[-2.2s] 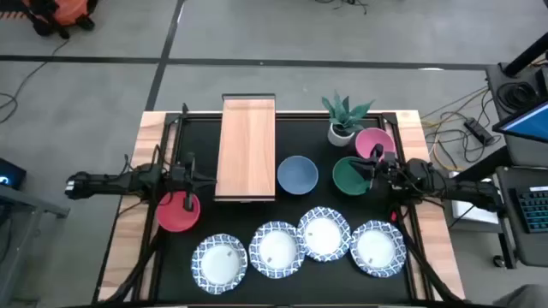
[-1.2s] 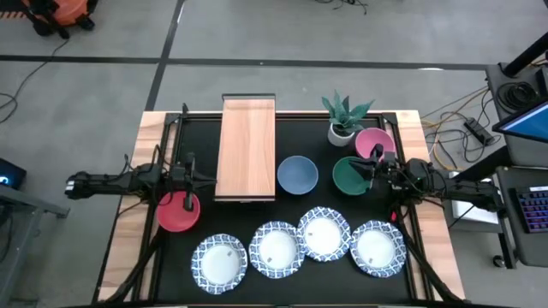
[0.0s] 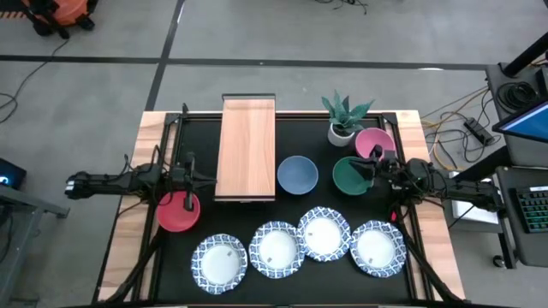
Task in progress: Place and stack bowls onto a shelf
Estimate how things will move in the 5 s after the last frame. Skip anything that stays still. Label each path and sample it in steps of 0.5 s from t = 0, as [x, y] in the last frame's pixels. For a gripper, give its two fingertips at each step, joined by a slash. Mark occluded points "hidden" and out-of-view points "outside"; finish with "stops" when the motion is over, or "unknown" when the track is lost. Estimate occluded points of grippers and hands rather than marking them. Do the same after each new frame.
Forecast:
red bowl: [178, 210] [178, 210] [178, 210] [178, 210] [178, 210] [178, 210] [179, 210] [181, 206] [195, 177] [209, 148] [222, 121]
left gripper: [217, 180]/[217, 182] [199, 164]/[200, 166] [183, 164]/[182, 167] [180, 184]/[172, 188] [186, 196]/[171, 207] [191, 199]/[174, 220] [184, 210]/[174, 225] [180, 216]/[176, 220] [191, 187]/[188, 191] [203, 158]/[200, 161] [214, 130]/[212, 133]
right gripper: [348, 163]/[349, 160] [352, 172]/[353, 169] [355, 169]/[356, 166] [360, 161]/[361, 158] stops

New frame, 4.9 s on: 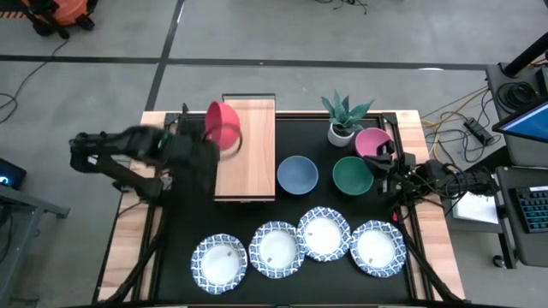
red bowl: [221, 125] [229, 111] [237, 115] [243, 117] stops
left gripper: [212, 134]/[210, 138] [223, 117]/[221, 121] [234, 121]/[231, 125] [241, 121]/[236, 129] [240, 121]/[232, 138] [235, 155]/[236, 166] [236, 180]/[235, 189] [236, 183]/[235, 189] stops
right gripper: [361, 158]/[362, 156] [360, 158]/[361, 156] [360, 158]/[361, 156] [360, 158]/[361, 156] [360, 159]/[361, 157] [354, 165]/[355, 162] [343, 176]/[343, 171] [332, 197]/[332, 187] [322, 217]/[320, 202] [319, 220]/[317, 205] [320, 219]/[319, 208]

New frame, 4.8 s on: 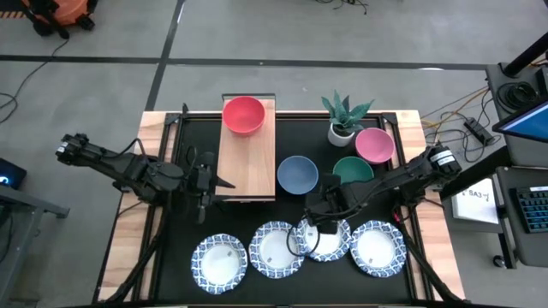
blue and white patterned plate: [324, 234] [324, 234] [322, 233] [311, 218] [293, 194] [275, 169] [262, 162] [254, 160] stops
left gripper: [235, 187]/[235, 188] [235, 187]/[235, 188] [235, 187]/[235, 188] [232, 182]/[232, 186] [226, 175]/[226, 182] [220, 168]/[220, 179] stops
right gripper: [319, 220]/[318, 206] [321, 217]/[320, 211] [320, 215]/[320, 211] [313, 200]/[312, 196] [301, 176]/[300, 172] [289, 151]/[288, 148] [278, 145]/[276, 141] [271, 144]/[269, 141] [271, 145]/[269, 140] [272, 145]/[268, 138] [284, 141]/[279, 131]

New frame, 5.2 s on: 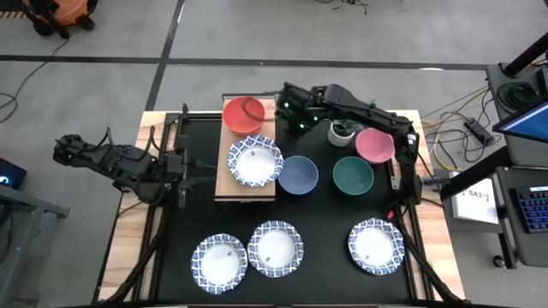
blue bowl: [297, 175] [297, 175] [297, 175] [297, 175] [297, 175] [297, 175] [298, 175] [306, 175] [304, 205] [296, 226] [293, 229]
left gripper: [218, 168]/[218, 178] [222, 170]/[222, 180] [223, 171]/[223, 181] [228, 175]/[228, 185] [230, 176]/[230, 186] [230, 176]/[230, 187] [231, 176]/[231, 186] [237, 178]/[235, 190] [253, 196]/[249, 214] [276, 225]/[267, 241] [287, 235]/[279, 248]
right gripper: [289, 139]/[283, 128] [277, 159]/[274, 148] [281, 160]/[279, 150] [296, 181]/[294, 169] [303, 193]/[300, 179] [308, 193]/[302, 181] [309, 188]/[306, 184] [315, 188]/[312, 185] [312, 212]/[311, 208] [309, 230]/[308, 227] [306, 235]/[306, 230]

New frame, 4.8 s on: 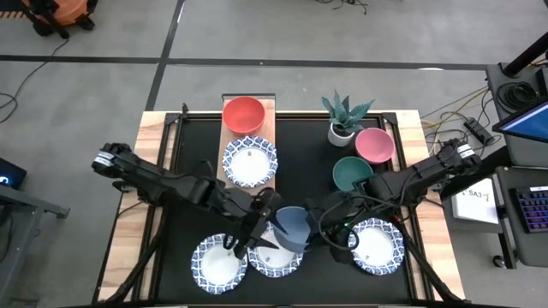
blue bowl: [294, 229] [291, 227] [289, 226] [280, 209] [260, 169] [254, 148] [248, 127] [242, 106] [243, 109] stops
left gripper: [288, 234]/[279, 248] [285, 239]/[280, 248] [280, 244]/[277, 249] [268, 231]/[267, 234] [248, 190]/[247, 193] [247, 166]/[245, 170] [245, 143]/[244, 146] [244, 119]/[243, 122] [245, 117]/[244, 122] stops
right gripper: [307, 234]/[307, 230] [303, 239]/[303, 230] [305, 243]/[302, 231] [313, 241]/[306, 228] [322, 229]/[314, 217] [319, 229]/[311, 217] [315, 229]/[308, 217] stops

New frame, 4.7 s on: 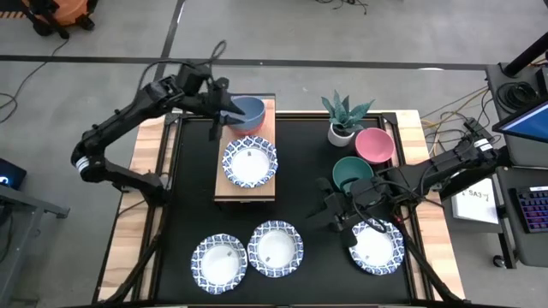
left gripper: [246, 114]/[245, 122] [248, 116]/[248, 122] [251, 118]/[250, 122] [256, 116]/[255, 119] [265, 110]/[264, 113] [269, 107]/[269, 109] [268, 109]/[268, 111] [260, 123]/[260, 126] [249, 146]/[249, 149] [235, 160]/[234, 162] [225, 162]/[225, 165]
right gripper: [312, 229]/[305, 217] [311, 230]/[304, 218] [310, 230]/[304, 218] [310, 230]/[303, 218] [309, 230]/[302, 218] [308, 230]/[301, 218] [308, 230]/[301, 218] [314, 219]/[309, 207] [325, 200]/[321, 187] [331, 189]/[332, 177] [331, 189]/[338, 177]

